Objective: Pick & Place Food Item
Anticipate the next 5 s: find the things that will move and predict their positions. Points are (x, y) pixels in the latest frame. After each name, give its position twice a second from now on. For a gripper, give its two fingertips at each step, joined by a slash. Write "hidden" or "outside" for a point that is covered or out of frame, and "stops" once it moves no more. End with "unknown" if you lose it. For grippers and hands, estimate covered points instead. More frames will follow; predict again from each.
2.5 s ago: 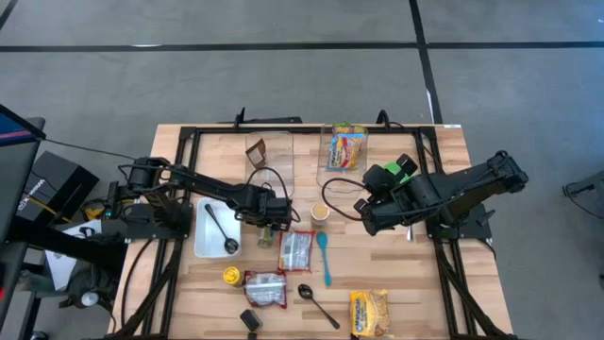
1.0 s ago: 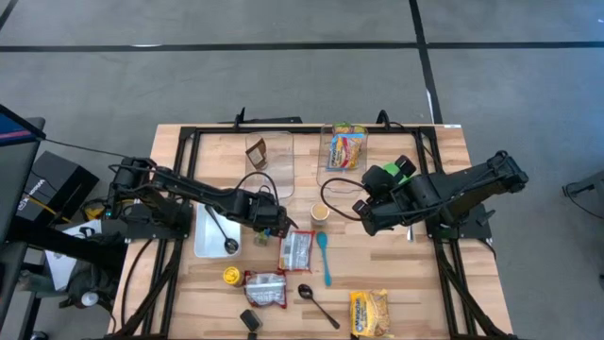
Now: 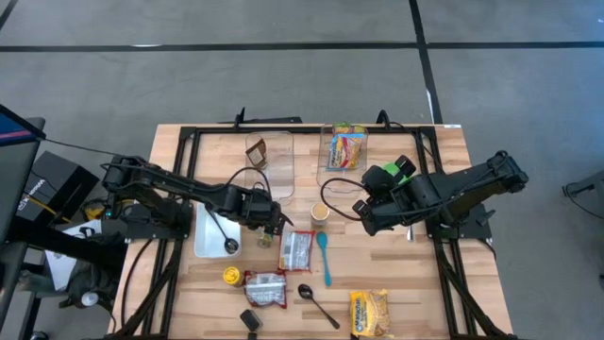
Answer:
spice jar with black cap: (265, 231) (265, 231) (265, 231) (265, 231) (265, 230) (264, 217) (279, 203) (289, 191) (294, 192) (297, 196) (298, 198)
robot's left gripper: (260, 223)/(273, 227) (264, 229)/(276, 233) (262, 232)/(274, 237) (263, 232)/(273, 237) (264, 233)/(273, 236) (269, 229)/(278, 232) (282, 204)/(289, 209) (291, 186)/(297, 194) (299, 190)/(303, 198) (301, 194)/(304, 202) (303, 200)/(305, 208)
robot's right gripper: (367, 175)/(367, 175) (367, 176)/(367, 176) (367, 176)/(367, 176) (367, 176)/(367, 176) (367, 176)/(367, 176) (367, 176)/(367, 176) (367, 176)/(367, 176) (366, 176)/(366, 176) (361, 175)/(361, 175) (333, 185)/(333, 185) (317, 194)/(317, 194)

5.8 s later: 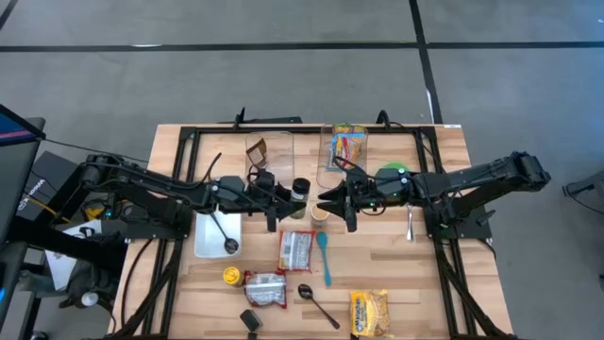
robot's right gripper: (317, 206)/(318, 198) (306, 209)/(308, 197) (304, 209)/(305, 198) (303, 203)/(305, 193) (302, 203)/(303, 192) (302, 205)/(303, 193) (297, 210)/(298, 198) stops

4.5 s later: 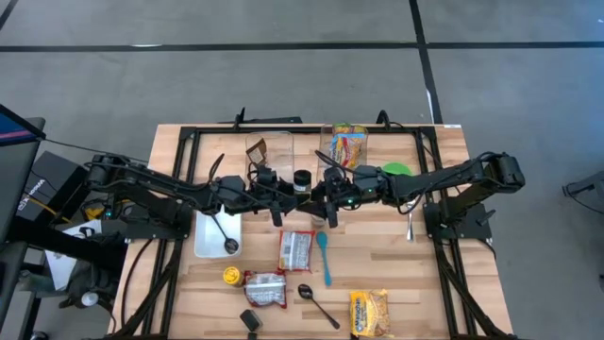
spice jar with black cap: (303, 191) (303, 191) (303, 191) (303, 194) (303, 200) (305, 207) (307, 211) stops
robot's left gripper: (308, 188)/(309, 195) (307, 187)/(309, 195) (305, 186)/(307, 196) (290, 182)/(292, 192) (281, 188)/(281, 195) (289, 191)/(288, 198) (295, 196)/(295, 202) (304, 199)/(303, 207) (308, 201)/(307, 208) (310, 203)/(310, 211) (313, 203)/(313, 211)
robot's right gripper: (297, 207)/(298, 198) (297, 207)/(298, 199) (297, 206)/(298, 199) (298, 209)/(298, 202) (301, 216)/(301, 209) (306, 225)/(306, 218) (308, 228)/(308, 222) stops

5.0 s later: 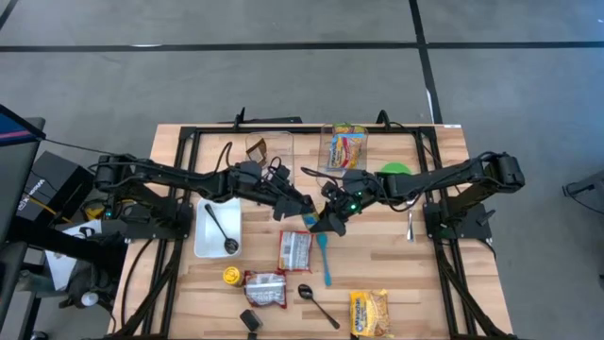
spice jar with black cap: (310, 213) (310, 214) (310, 214) (311, 214) (311, 214) (311, 213) (310, 210) (309, 207) (305, 208) (299, 193) (281, 178)
robot's left gripper: (313, 203)/(313, 211) (312, 206)/(313, 212) (312, 206)/(313, 211) (312, 205)/(313, 211) (312, 205)/(313, 211) (312, 205)/(313, 211) (312, 203)/(312, 209) (310, 197)/(310, 202) (305, 198)/(305, 204) (297, 180)/(297, 186) (258, 136)/(267, 143)
robot's right gripper: (310, 230)/(311, 224) (311, 231)/(312, 226) (312, 232)/(312, 227) (312, 232)/(312, 227) (312, 232)/(312, 227) (312, 232)/(313, 224) (314, 227)/(314, 220) (318, 218)/(317, 210) (325, 193)/(325, 185) (329, 175)/(336, 167) (329, 171)/(337, 164)

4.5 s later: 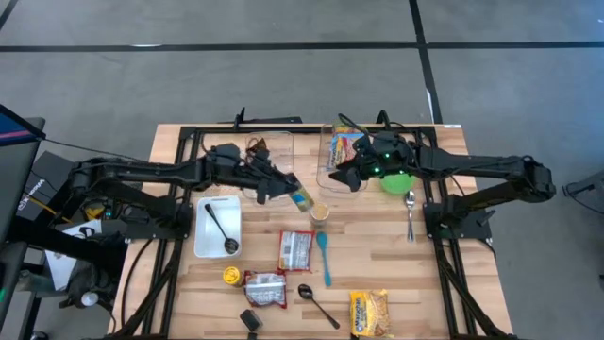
spice jar with black cap: (299, 193) (281, 178) (263, 164) stops
robot's left gripper: (297, 180)/(297, 186) (258, 136)/(267, 143) (266, 141)/(276, 148) (271, 148)/(281, 155) (274, 151)/(284, 157) (274, 151)/(284, 157) (273, 152)/(283, 158) (274, 153)/(284, 159) (273, 148)/(286, 155) (272, 138)/(284, 146) (280, 165)/(284, 179)

